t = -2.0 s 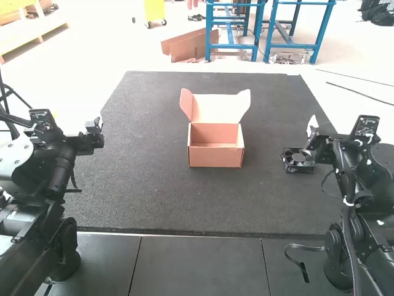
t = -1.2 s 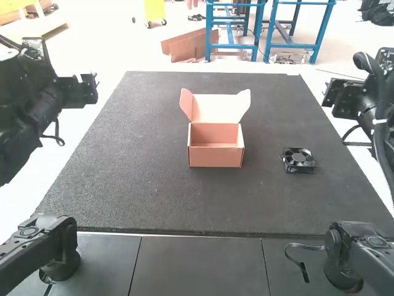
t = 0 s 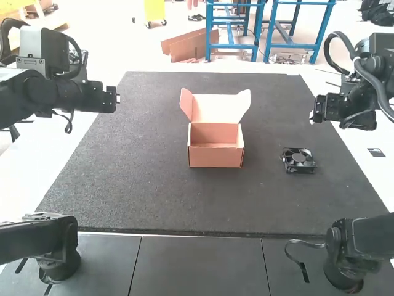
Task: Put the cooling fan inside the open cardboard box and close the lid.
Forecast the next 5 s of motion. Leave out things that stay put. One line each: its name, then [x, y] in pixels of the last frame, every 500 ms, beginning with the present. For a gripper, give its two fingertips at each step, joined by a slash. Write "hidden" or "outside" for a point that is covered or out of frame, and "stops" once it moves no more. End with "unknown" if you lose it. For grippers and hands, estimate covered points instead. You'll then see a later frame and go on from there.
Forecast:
black cooling fan: [299, 160] [299, 160] [299, 160] [299, 160] [299, 160] [299, 160] [300, 160] [303, 154] [278, 140] [253, 125] [229, 115]
robot's left gripper: [81, 99]/[116, 99] [86, 103]/[119, 104] [88, 104]/[121, 105] [88, 104]/[121, 104] [88, 105]/[121, 105] [88, 106]/[121, 107] [87, 103]/[120, 104] [82, 101]/[116, 101] [82, 108]/[116, 109] [78, 110]/[113, 111] [74, 110]/[110, 111]
robot's right gripper: [314, 121]/[347, 125] [325, 142]/[356, 142] [318, 153]/[346, 153] [313, 154]/[339, 155] [311, 153]/[335, 154] [310, 160]/[331, 161] [313, 161]/[314, 161] [317, 155]/[317, 155] [321, 118]/[321, 118] [276, 112]/[276, 112] [243, 118]/[243, 118]

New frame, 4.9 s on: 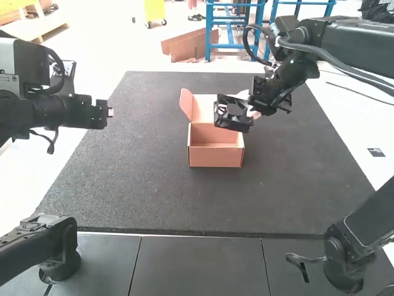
black cooling fan: [233, 113] [214, 122] [215, 128] [215, 137] [213, 144] stops
robot's left gripper: [75, 111]/[111, 112] [73, 107]/[109, 111] [73, 108]/[109, 112] [72, 106]/[109, 110] [74, 100]/[110, 104] [90, 99]/[122, 103] [109, 100]/[139, 104] [123, 94]/[151, 99] [131, 92]/[157, 97] [141, 93]/[166, 97] [149, 96]/[173, 100]
robot's right gripper: [249, 117]/[249, 117] [228, 122]/[228, 122] [229, 124]/[229, 124] [227, 136]/[229, 136] [212, 98]/[236, 103] [244, 83]/[270, 86] [247, 88]/[272, 89] [238, 87]/[262, 88] [235, 90]/[257, 91] [234, 92]/[256, 94] [233, 93]/[255, 96]

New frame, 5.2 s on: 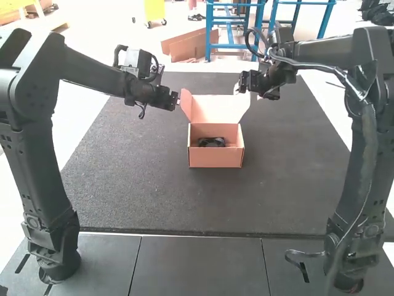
robot's left gripper: [153, 97]/[177, 101] [159, 93]/[182, 97] [165, 92]/[189, 97] [165, 93]/[188, 97] [165, 94]/[188, 98] [165, 94]/[188, 98] [165, 95]/[188, 99] [166, 98]/[189, 103] [168, 100]/[191, 104] [166, 102]/[189, 106] [166, 109]/[189, 114]
robot's right gripper: [236, 92]/[257, 96] [236, 92]/[256, 96] [237, 92]/[255, 96] [242, 93]/[250, 95] [245, 94]/[247, 95] [247, 95]/[247, 95] [245, 97]/[245, 97] [245, 102]/[245, 102] [246, 108]/[246, 108] [245, 118]/[245, 118] [240, 129]/[240, 129]

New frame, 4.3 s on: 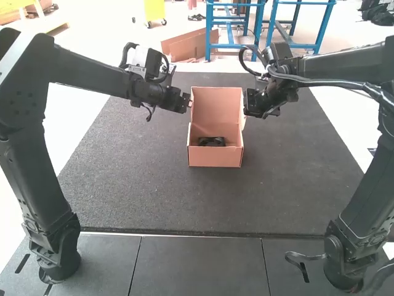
cardboard box with hinged lid: [215, 126] [215, 129] [215, 132] [214, 134] [215, 132] [215, 132] [215, 133] [215, 137] [214, 143] stops
robot's left gripper: [166, 99]/[189, 104] [167, 104]/[190, 109] [164, 111]/[187, 116] [159, 109]/[183, 115] [159, 78]/[185, 82] [170, 73]/[196, 78] [181, 84]/[205, 90] [179, 94]/[204, 99] [181, 115]/[205, 122] [178, 126]/[202, 133] [174, 95]/[199, 101]
robot's right gripper: [245, 115]/[245, 115] [242, 124]/[242, 124] [239, 140]/[239, 140] [233, 129]/[256, 130] [253, 101]/[278, 104] [265, 95]/[291, 99] [274, 94]/[300, 99] [273, 89]/[299, 95] [273, 90]/[298, 96] [272, 93]/[298, 99] [272, 94]/[298, 100]

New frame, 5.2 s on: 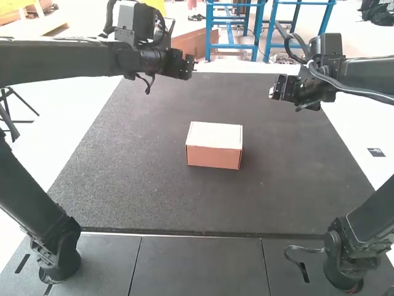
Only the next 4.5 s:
robot's left gripper: [167, 61]/[194, 65] [138, 33]/[170, 35] [107, 64]/[142, 67] [98, 105]/[132, 107] [81, 121]/[116, 120] [68, 127]/[104, 124] [66, 134]/[101, 131] [68, 136]/[103, 134] [62, 138]/[98, 134] [70, 137]/[105, 136]
robot's right gripper: [272, 95]/[298, 101] [284, 64]/[313, 66] [293, 81]/[325, 81] [297, 102]/[331, 101] [297, 117]/[330, 116] [297, 126]/[331, 124] [305, 127]/[340, 128] [304, 139]/[337, 141] [302, 143]/[335, 144] [302, 143]/[335, 144]

